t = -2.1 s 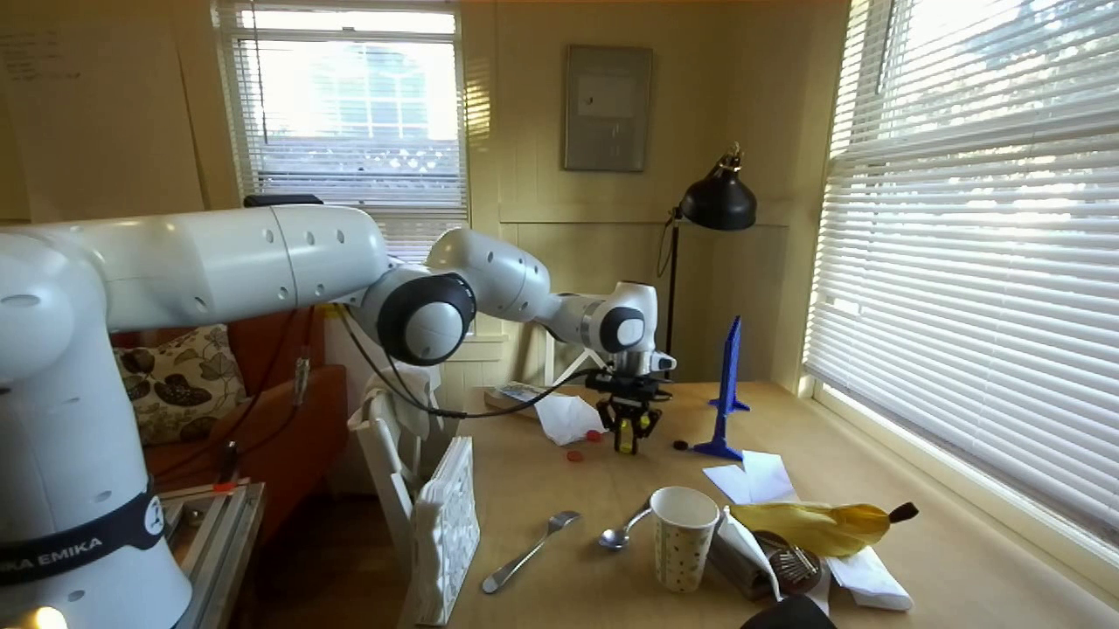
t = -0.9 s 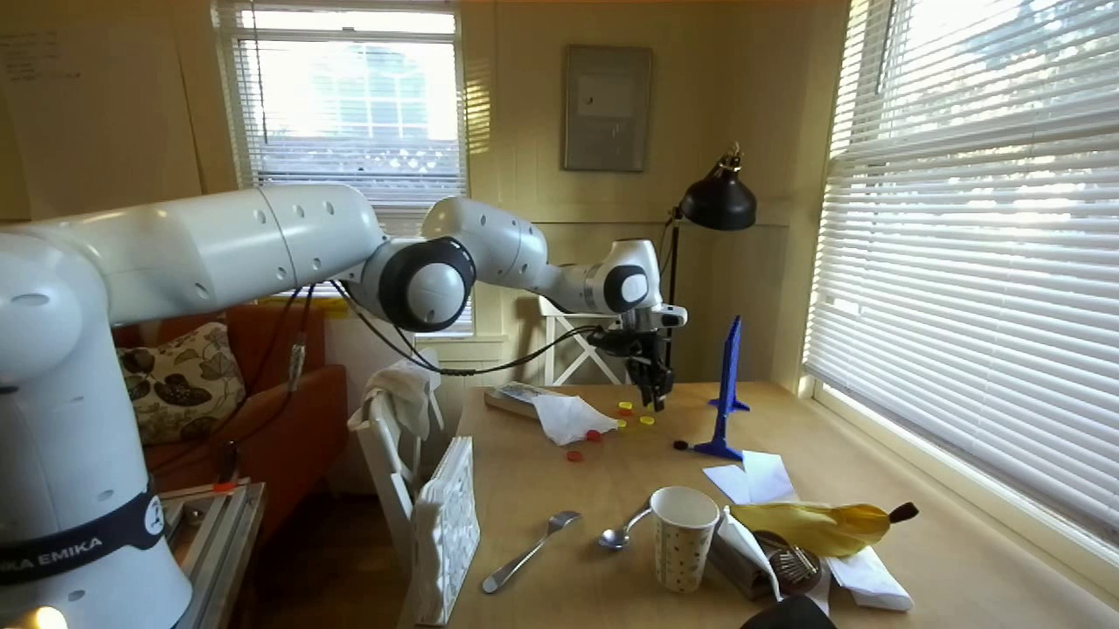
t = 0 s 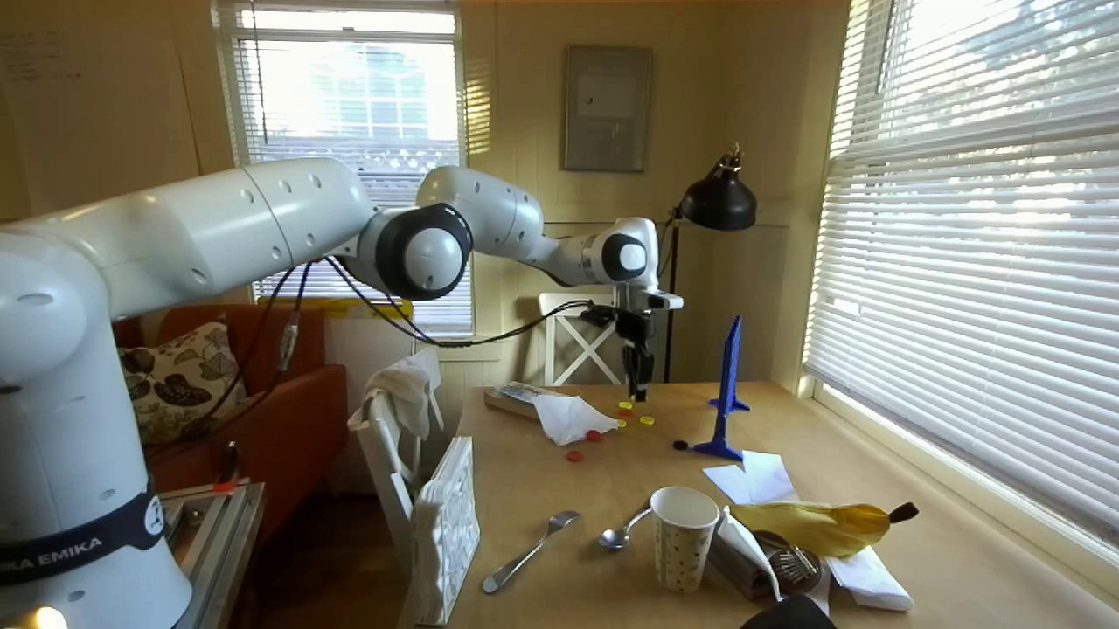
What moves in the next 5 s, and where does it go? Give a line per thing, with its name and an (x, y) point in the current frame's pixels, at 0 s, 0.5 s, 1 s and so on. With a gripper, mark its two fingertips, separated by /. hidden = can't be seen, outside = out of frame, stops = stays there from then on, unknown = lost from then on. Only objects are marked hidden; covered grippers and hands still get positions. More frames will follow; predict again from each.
yellow game disc: (636, 397) (635, 393) (632, 387) (629, 380) (637, 377) (655, 376) (634, 405) (604, 433) (594, 432) (616, 441) (654, 462)
gripper: (642, 401)/(637, 397) (639, 397)/(636, 394) (640, 397)/(637, 394) (627, 381)/(624, 380) (648, 376)/(643, 375) (667, 375)/(662, 373) (636, 403)/(629, 402) (607, 437)/(601, 436) (602, 433)/(596, 433) (623, 444)/(617, 442) (666, 467)/(659, 460)

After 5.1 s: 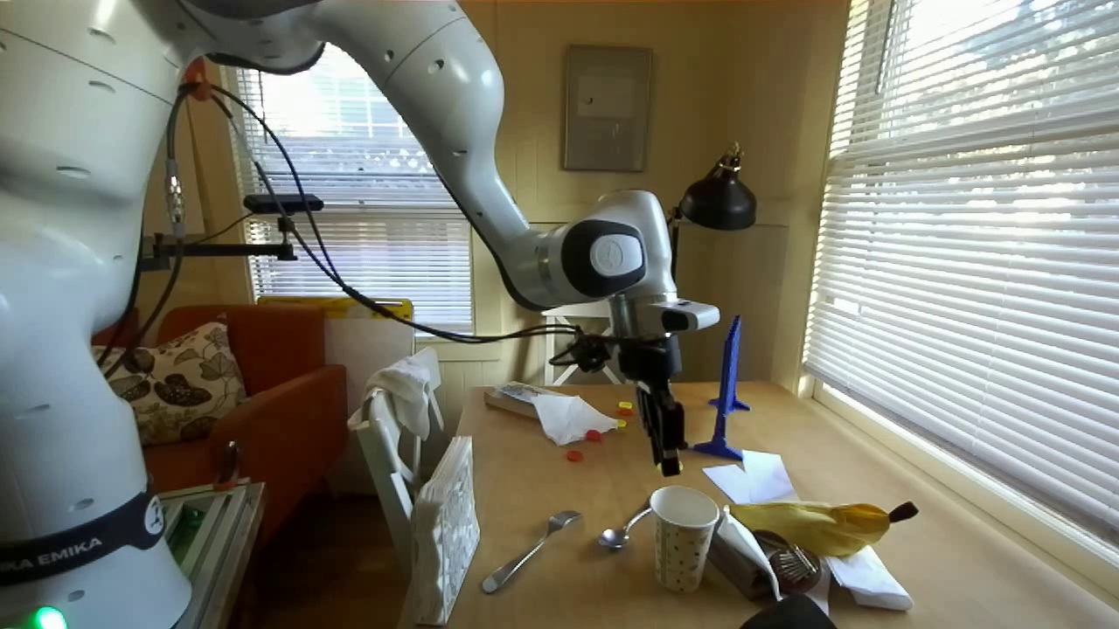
gripper: (672, 473)/(664, 464) (682, 482)/(673, 470) (685, 491)/(668, 469) (683, 485)/(659, 456) (616, 449)/(588, 431) (616, 421)/(583, 413) (624, 422)/(586, 415) (621, 421)/(581, 418) stops

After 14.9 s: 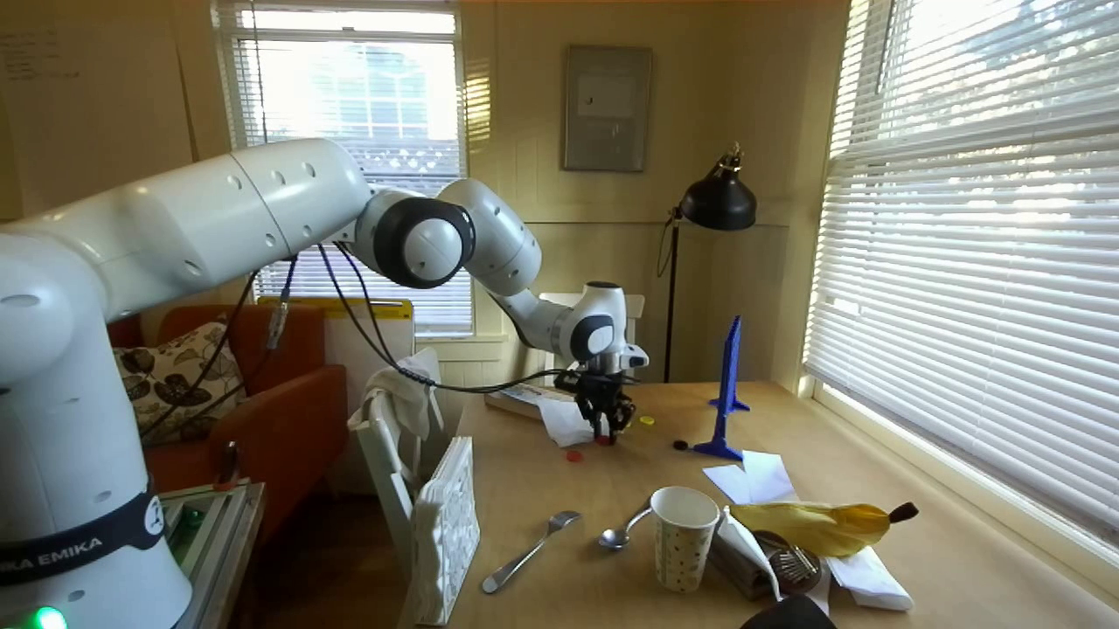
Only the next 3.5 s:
red game disc: (605, 439) (605, 427) (618, 422) (632, 417) (636, 423) (686, 452) (686, 471) (674, 486)
gripper: (612, 442)/(600, 438) (613, 431)/(600, 427) (626, 417)/(613, 413) (640, 416)/(631, 412) (637, 419)/(630, 414) (700, 444)/(697, 436) (677, 487)/(677, 476) (678, 488)/(679, 475)

